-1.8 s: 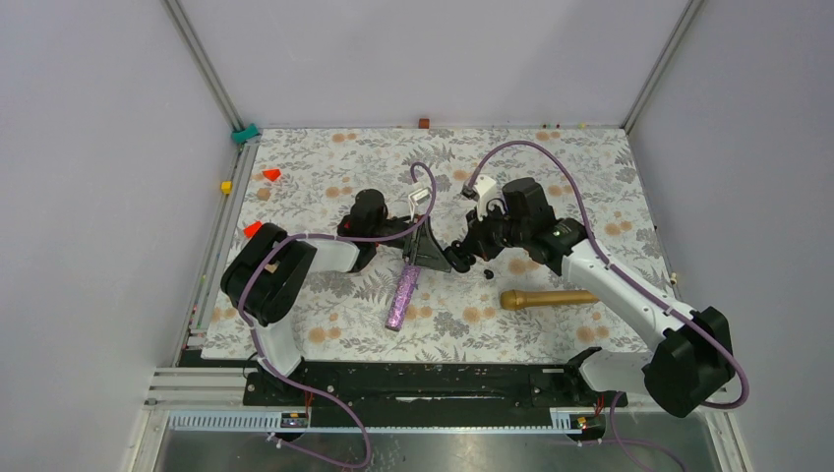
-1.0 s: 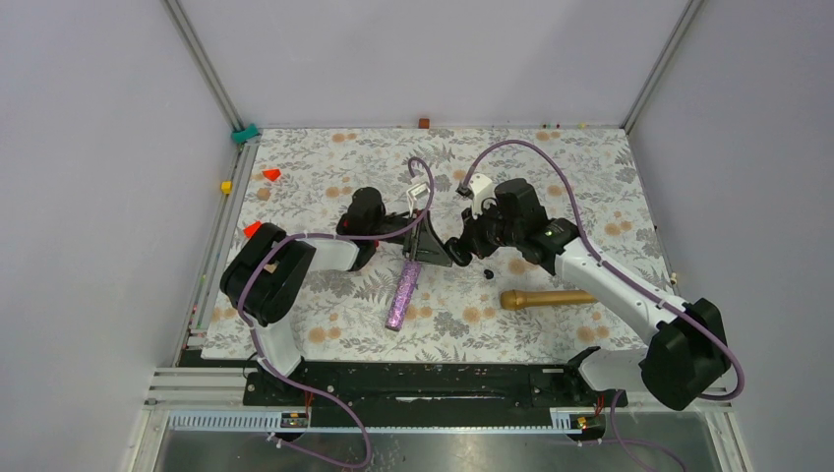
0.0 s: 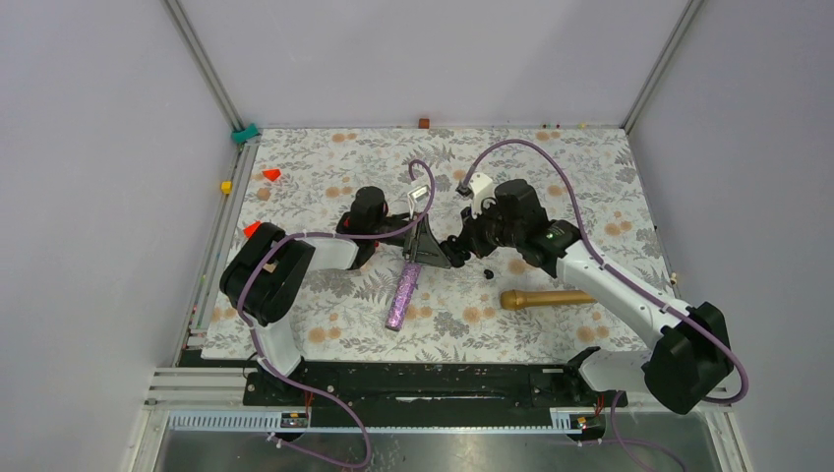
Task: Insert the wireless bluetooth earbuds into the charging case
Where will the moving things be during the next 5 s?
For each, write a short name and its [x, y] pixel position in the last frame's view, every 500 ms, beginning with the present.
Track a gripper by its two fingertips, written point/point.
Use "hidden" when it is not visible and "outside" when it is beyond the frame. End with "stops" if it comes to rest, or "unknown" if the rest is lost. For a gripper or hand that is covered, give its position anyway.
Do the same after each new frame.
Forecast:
black charging case: [453, 252] [453, 253] [450, 245] stops
black earbud: [489, 274] [489, 274] [489, 274] [489, 274] [489, 274] [489, 274] [489, 274] [483, 278] [478, 280] [475, 280] [486, 248]
robot's left gripper: [451, 261]/[452, 264] [452, 261]/[452, 262] [451, 260]/[451, 261] [442, 245]/[441, 247] stops
robot's right gripper: [458, 241]/[458, 241] [457, 242]/[457, 242] [451, 247]/[468, 232] [482, 239]/[502, 217] [492, 274]/[501, 265] [493, 271]/[499, 266] [490, 273]/[495, 269] [483, 277]/[491, 271] [475, 281]/[479, 278] [475, 280]/[476, 280] [489, 243]/[490, 242]

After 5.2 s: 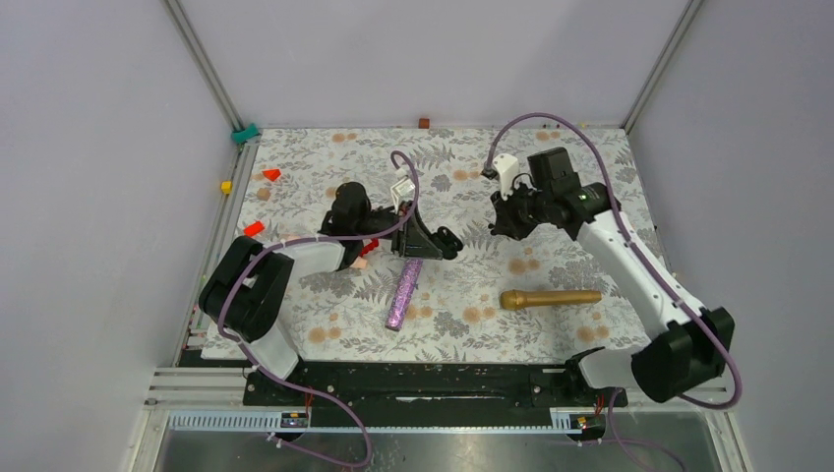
black charging case: [448, 243] [459, 268] [462, 284] stops
black earbud: [493, 229] [473, 243] [467, 268] hidden hidden hidden hidden hidden hidden hidden hidden
robot's left gripper: [444, 251]/[444, 255] [454, 277]/[452, 281] [458, 291]/[453, 296] stops
robot's right gripper: [496, 230]/[497, 229] [480, 239]/[481, 238] [473, 267]/[473, 266] [464, 278]/[464, 277] [463, 280]/[463, 278] [460, 279]/[461, 278] [457, 280]/[457, 279] [457, 285]/[463, 269] [480, 267]/[495, 232] [483, 261]/[504, 232] [474, 296]/[481, 263]

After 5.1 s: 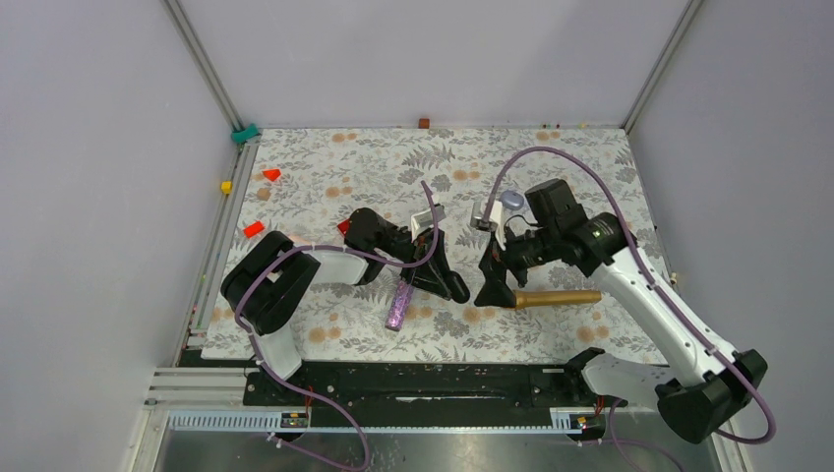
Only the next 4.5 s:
black charging case: [457, 288] [457, 288] [457, 288] [462, 279] [451, 258] [428, 221] [440, 231] [448, 239] stops
robot's left gripper: [457, 291]/[453, 296] [457, 291]/[453, 296] [457, 292]/[453, 297] [461, 283]/[457, 287] [452, 263]/[449, 267] [428, 225]/[430, 230] [438, 232]/[443, 237] [430, 235]/[449, 250] [405, 192]/[430, 216] [261, 207]/[303, 214]
robot's right gripper: [475, 302]/[479, 267] [478, 260]/[499, 228] [483, 244]/[510, 217] [484, 243]/[512, 215] [486, 239]/[515, 212] [494, 228]/[527, 205] [523, 210]/[561, 192] [526, 210]/[565, 193] [526, 213]/[565, 197] [557, 225]/[604, 213]

